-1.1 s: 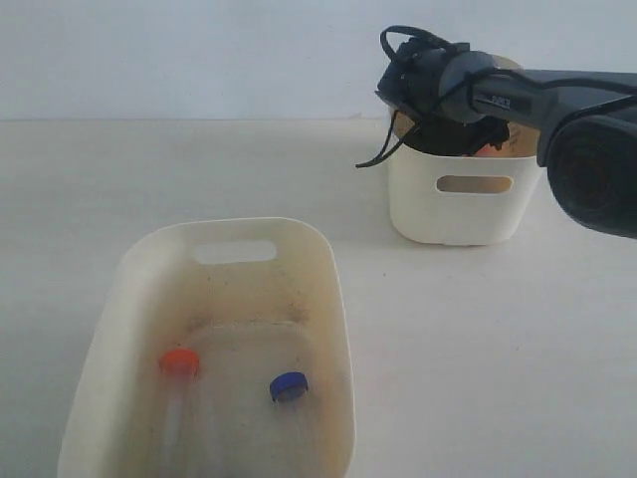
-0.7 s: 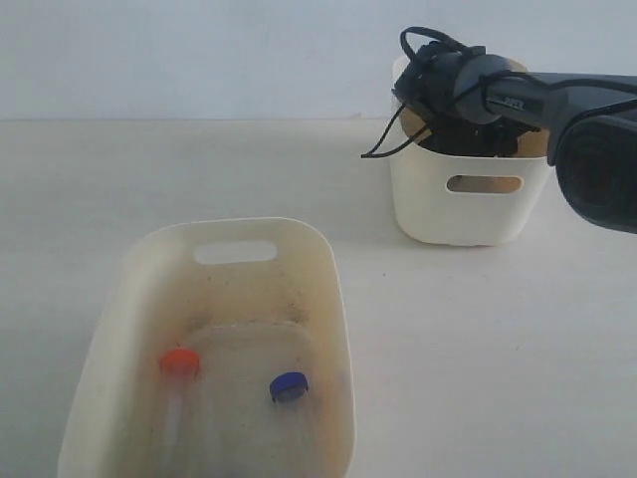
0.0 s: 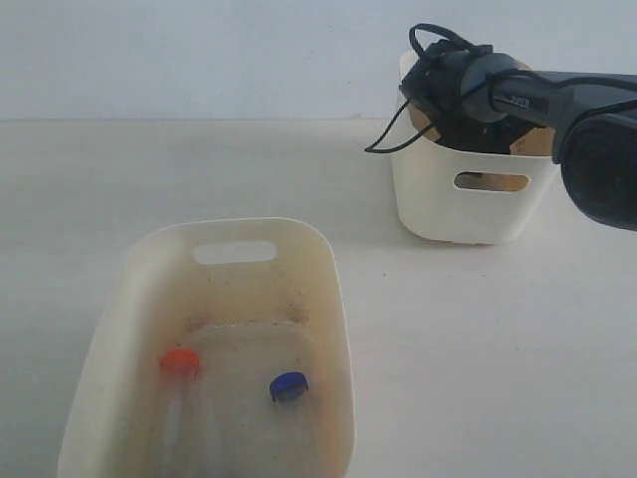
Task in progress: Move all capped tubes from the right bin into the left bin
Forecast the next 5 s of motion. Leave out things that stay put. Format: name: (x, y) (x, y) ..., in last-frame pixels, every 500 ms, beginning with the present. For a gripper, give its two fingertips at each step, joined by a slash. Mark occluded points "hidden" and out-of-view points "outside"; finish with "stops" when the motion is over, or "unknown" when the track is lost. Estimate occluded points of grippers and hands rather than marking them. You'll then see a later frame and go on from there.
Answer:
clear tube with orange cap: hidden hidden (486, 164) (478, 158) (491, 162) (497, 166) hidden (494, 174) (495, 88) (465, 41) (370, 111)
cream plastic bin: (477, 150) (476, 151) (477, 151) (477, 151) (483, 152) (487, 152) (493, 152) stops
robot's right gripper: (475, 176)/(495, 169) (476, 170)/(478, 169) (479, 147)/(481, 147) (451, 137)/(484, 125) (461, 146)/(493, 133) (472, 154)/(506, 143) (469, 166)/(495, 158) (472, 165)/(498, 157) (475, 49)/(508, 45) outside (255, 109)/(301, 108)

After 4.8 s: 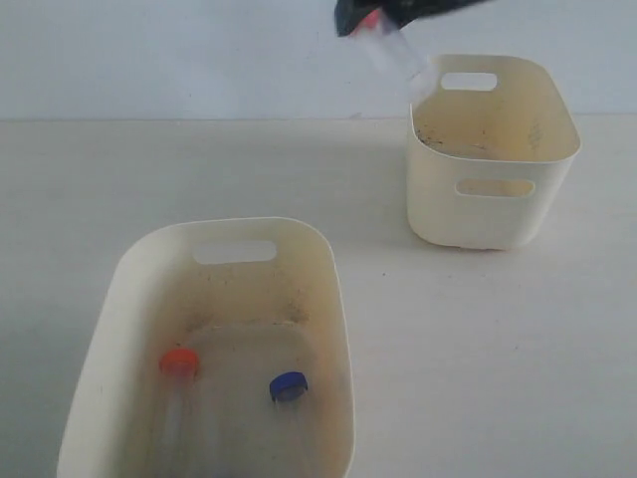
clear tube with orange cap: (394, 55) (321, 224) (248, 393) (251, 408) (248, 411) stops
clear tube with blue cap: (297, 427) (304, 425) (311, 422) stops
robot's right gripper: (329, 27)/(373, 27) (216, 226)/(263, 223) (155, 262)/(268, 241) (237, 258)/(244, 257) (255, 255)/(261, 253) (525, 190)/(529, 190) outside outside stops

